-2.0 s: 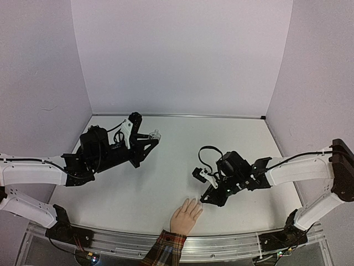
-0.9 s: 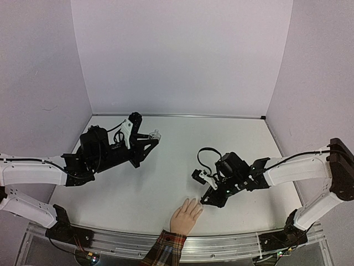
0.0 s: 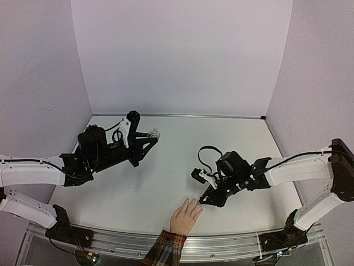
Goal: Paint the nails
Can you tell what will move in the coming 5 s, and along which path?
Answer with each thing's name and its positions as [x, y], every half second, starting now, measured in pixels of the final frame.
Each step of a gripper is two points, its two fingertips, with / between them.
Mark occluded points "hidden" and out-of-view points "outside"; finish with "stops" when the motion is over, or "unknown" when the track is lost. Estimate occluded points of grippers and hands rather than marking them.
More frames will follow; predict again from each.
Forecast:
clear nail polish bottle: [154, 135] [154, 135] [154, 135] [155, 142] [160, 155] [160, 157] [159, 158] [159, 157] [158, 157] [157, 159] [154, 154]
white brush cap: [204, 199] [204, 200] [206, 195] [209, 166] [187, 135] [172, 140] [169, 139] [168, 142] [165, 144] [162, 150] [158, 146]
left gripper: [157, 139]/[152, 134] [157, 139]/[152, 134] [157, 140]/[152, 135] [158, 147]/[153, 141] [162, 160]/[158, 152] [162, 162]/[158, 154] [162, 163]/[157, 155] [161, 162]/[157, 155] [161, 162]/[157, 155] [160, 163]/[156, 156] [158, 157]/[152, 152]
right gripper: [199, 202]/[200, 198] [199, 203]/[200, 199] [202, 196]/[203, 192] [204, 166]/[206, 162] [182, 135]/[183, 131] [166, 141]/[168, 136] [164, 139]/[166, 135] [163, 142]/[164, 137] [160, 145]/[161, 141] [157, 151]/[158, 146] [154, 147]/[155, 143]

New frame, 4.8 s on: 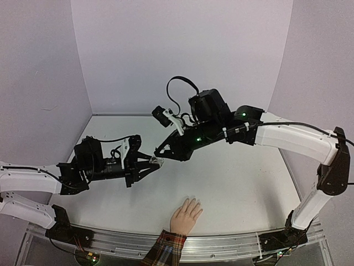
clear nail polish bottle: [157, 162] [151, 143] [152, 144] [156, 161] [156, 158] [149, 144] [146, 145] [151, 154] [154, 159] [152, 148] [149, 142]
white brush cap: [160, 153] [155, 135] [154, 135] [158, 151] [156, 148] [151, 135] hidden [153, 144] [155, 149] [153, 138] [152, 132]
left gripper: [159, 166]/[155, 158] [156, 145]/[149, 141] [155, 147]/[149, 142] [158, 166]/[154, 158] [158, 163]/[153, 156] [153, 148]/[147, 143] [150, 147]/[144, 141] [154, 158]/[149, 152] [156, 163]/[152, 155] [155, 152]/[149, 146] [153, 145]/[147, 140]
right gripper: [155, 154]/[156, 150] [153, 137]/[154, 132] [166, 135]/[167, 131] [160, 151]/[160, 142] [155, 148]/[155, 143] [148, 134]/[150, 130] [149, 139]/[150, 133] [158, 145]/[157, 140] [152, 151]/[153, 144] [149, 141]/[151, 136] [150, 142]/[151, 136]

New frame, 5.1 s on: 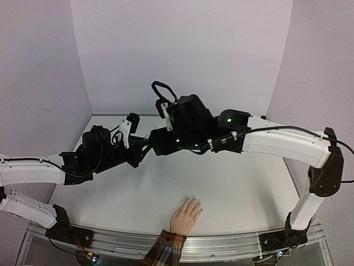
clear nail polish bottle: [149, 141] [156, 153] [158, 163] [154, 152] [150, 145] [147, 149] [150, 159] [152, 161] [149, 153] [146, 145] [146, 145]
white brush cap: [152, 131] [157, 143] [158, 152] [154, 142] [151, 136] [148, 138] [151, 148] [152, 151] [150, 143] [148, 136] [149, 136]
left gripper: [153, 144]/[146, 139] [159, 157]/[153, 150] [160, 168]/[156, 159] [157, 157]/[151, 150] [154, 149]/[147, 144] [151, 153]/[145, 147] [152, 164]/[148, 156] [154, 167]/[149, 158] [152, 158]/[147, 151] [150, 149]/[144, 144] [150, 149]/[144, 144]
right gripper: [150, 142]/[150, 136] [160, 146]/[159, 142] [154, 154]/[154, 148] [151, 143]/[152, 137] [150, 135]/[152, 130] [155, 137]/[155, 132] [151, 147]/[151, 140] [147, 149]/[147, 143] [145, 139]/[146, 135] [143, 130]/[146, 127] [146, 130]/[150, 126]

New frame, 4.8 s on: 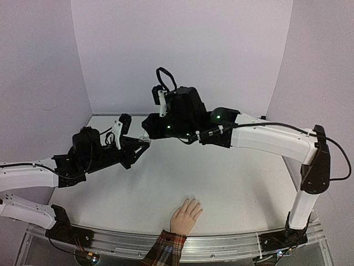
clear nail polish bottle: [144, 141] [149, 150] [151, 159] [150, 156] [148, 154] [146, 145] [147, 144] [151, 156] [151, 152] [149, 143] [143, 144]
white brush cap: [147, 132] [151, 141] [153, 149] [151, 146] [149, 143] [147, 135] [149, 135] [153, 146] [152, 142] [151, 133] hidden
left gripper: [149, 144]/[142, 140] [152, 155]/[147, 149] [153, 164]/[149, 156] [152, 161]/[147, 153] [151, 158]/[146, 151] [150, 149]/[143, 144] [152, 148]/[145, 143] [154, 160]/[149, 153] [154, 156]/[148, 150] [153, 146]/[146, 142] [147, 147]/[142, 140]
right gripper: [142, 125]/[145, 122] [151, 136]/[155, 129] [156, 148]/[157, 139] [151, 145]/[152, 138] [146, 142]/[147, 136] [144, 136]/[146, 132] [148, 140]/[148, 137] [149, 149]/[150, 142] [147, 142]/[149, 136] [145, 131]/[147, 128] [142, 137]/[144, 132]

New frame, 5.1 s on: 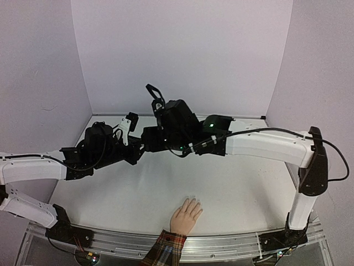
clear nail polish bottle: [143, 144] [151, 153] [154, 161] [152, 155] [149, 142] [151, 142] [154, 149] [156, 157] stops
white brush cap: hidden [154, 145] [155, 150] [153, 144] [151, 133] [154, 132] [157, 139] [158, 146] stops
left gripper: [147, 147]/[141, 140] [153, 157]/[148, 149] [155, 165]/[152, 157] [154, 159]/[150, 151] [153, 145]/[146, 140] [155, 145]/[148, 140] [158, 153]/[152, 146] [158, 162]/[154, 153] stops
right gripper: [142, 138]/[144, 133] [146, 146]/[147, 138] [146, 147]/[146, 141] [144, 139]/[144, 134] [146, 131]/[147, 125] [150, 133]/[150, 128] [151, 138]/[151, 133] [148, 143]/[148, 136] [147, 148]/[148, 141] [152, 144]/[152, 138] [155, 143]/[155, 137]

